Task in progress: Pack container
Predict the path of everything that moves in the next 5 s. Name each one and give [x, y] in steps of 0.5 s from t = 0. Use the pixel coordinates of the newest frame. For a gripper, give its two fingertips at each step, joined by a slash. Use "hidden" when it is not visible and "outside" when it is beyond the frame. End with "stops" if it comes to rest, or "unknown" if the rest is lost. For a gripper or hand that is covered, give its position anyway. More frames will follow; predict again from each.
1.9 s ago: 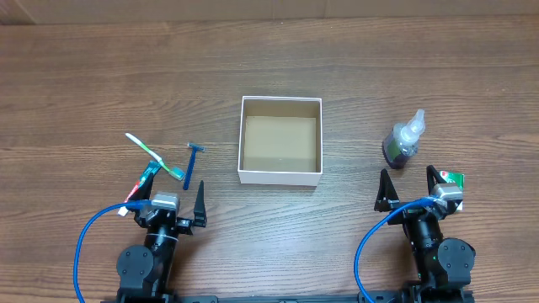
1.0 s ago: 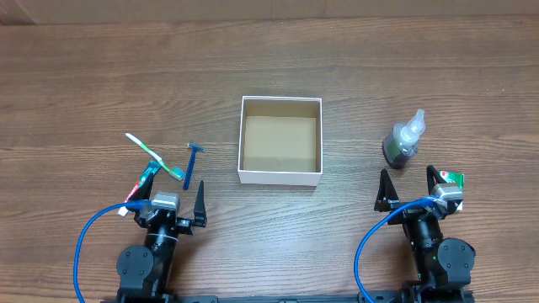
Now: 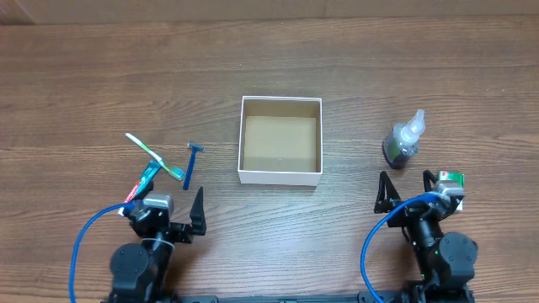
clear pump bottle: [403, 141] [403, 141] [403, 141] [403, 141] [403, 141] [402, 141] [379, 126] [315, 109] [265, 121] stops
robot's left gripper: [155, 183]/[200, 189] [143, 171]/[192, 174] [152, 171]/[198, 173] stops
robot's right gripper: [384, 172]/[425, 172] [394, 127]/[440, 133] [385, 131]/[428, 136] [389, 131]/[430, 135] [388, 135]/[420, 138] [395, 136]/[413, 137] [395, 137]/[413, 141] [293, 104]/[313, 99] [257, 112]/[274, 110] [249, 121]/[287, 116] [409, 95]/[452, 125]

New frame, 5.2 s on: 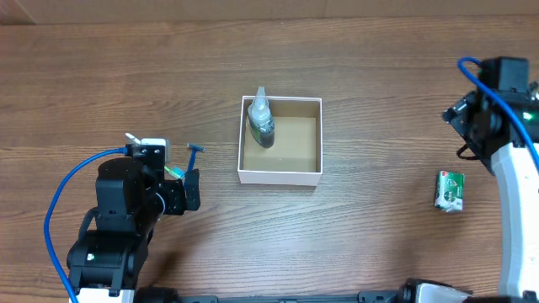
white cardboard box: [280, 141] [280, 141] [280, 141] [280, 141] [280, 141] [285, 141] stops
green soap packet: [450, 191] [450, 191] [444, 181] [435, 165] [426, 149] [379, 145] [332, 141] [303, 138] stops
robot's right gripper: [463, 120]/[498, 157] [444, 176]/[476, 204] [437, 184]/[464, 207] [442, 188]/[457, 201] [417, 136]/[433, 148] [310, 107]/[330, 108] [290, 125]/[320, 124] [322, 97]/[367, 101] [349, 127]/[357, 128] [341, 136]/[348, 137] [430, 136]/[449, 148]

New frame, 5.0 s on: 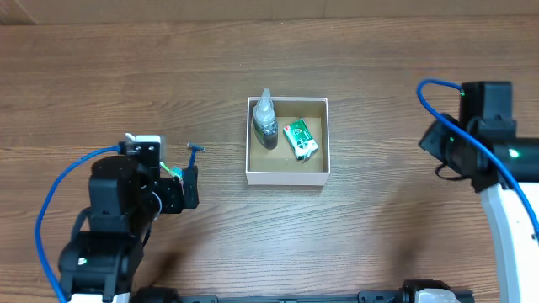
blue razor: [192, 165] [192, 166] [193, 166] [193, 167] [204, 132] [233, 138] [265, 153] [298, 168] stops
green and white toothbrush: [155, 157] [156, 157] [156, 158] [157, 158] [157, 158] [157, 158] [157, 158] [157, 158] [157, 158] [162, 157] [177, 155]
robot's left gripper: [148, 169]/[195, 169] [162, 161]/[204, 157] [175, 165]/[213, 165] [189, 166]/[196, 167] [201, 140]/[202, 141] [277, 123]/[278, 124] [285, 146]/[298, 160] [140, 116]/[190, 105] [133, 174]/[165, 151] [160, 156]/[173, 150] [177, 153]/[178, 153]
robot's right gripper: [430, 136]/[449, 148] [430, 154]/[462, 174] [424, 151]/[466, 176] [423, 150]/[467, 176] [423, 149]/[467, 176] [443, 150]/[481, 184] stops

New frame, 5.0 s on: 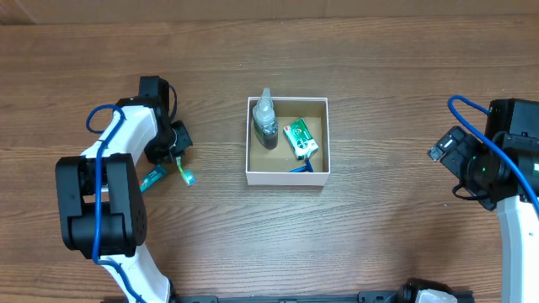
green and white toothbrush: [177, 155] [237, 120] hidden hidden [277, 141] [277, 141] [277, 141] [277, 141] [277, 141] [277, 141] hidden
teal toothpaste tube: [141, 188] [141, 188] [141, 188] [141, 188] [141, 188] [140, 188] [140, 188] [141, 177] [144, 141] hidden hidden
robot's left gripper: [177, 153]/[178, 153] [246, 106]/[247, 106] [279, 136]/[290, 147] [156, 145]/[182, 139] [136, 206]/[144, 164] [140, 209]/[137, 174] [142, 196]/[141, 184] [146, 180]/[146, 179] [165, 116]/[166, 115] [275, 121]/[275, 121] [280, 138]/[284, 145]

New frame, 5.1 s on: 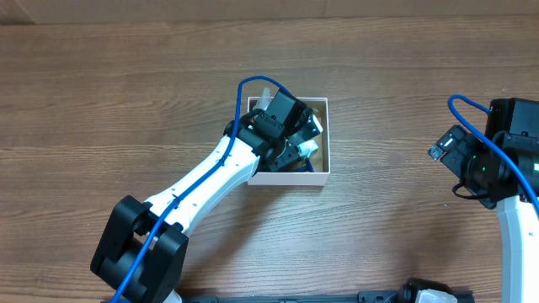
robot's left gripper: [279, 136]/[285, 147] [233, 101]/[263, 116] [142, 108]/[190, 96] [127, 123]/[175, 112] [119, 205]/[169, 197] [129, 233]/[176, 222] [129, 233]/[176, 222] [129, 233]/[176, 222] [129, 233]/[176, 222] [131, 223]/[177, 214] [146, 173]/[193, 179]
robot's right gripper: [440, 150]/[479, 184] [425, 140]/[466, 167] [371, 91]/[416, 96] [390, 108]/[437, 119] [392, 186]/[431, 199] [389, 200]/[428, 215] [391, 189]/[431, 195] [376, 173]/[421, 168] stops

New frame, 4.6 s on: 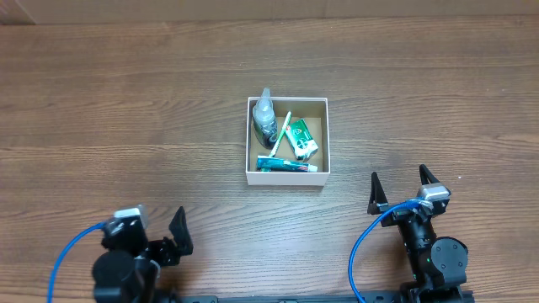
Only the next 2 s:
robot's left gripper: [136, 216]/[181, 209] [149, 174]/[196, 181] stops

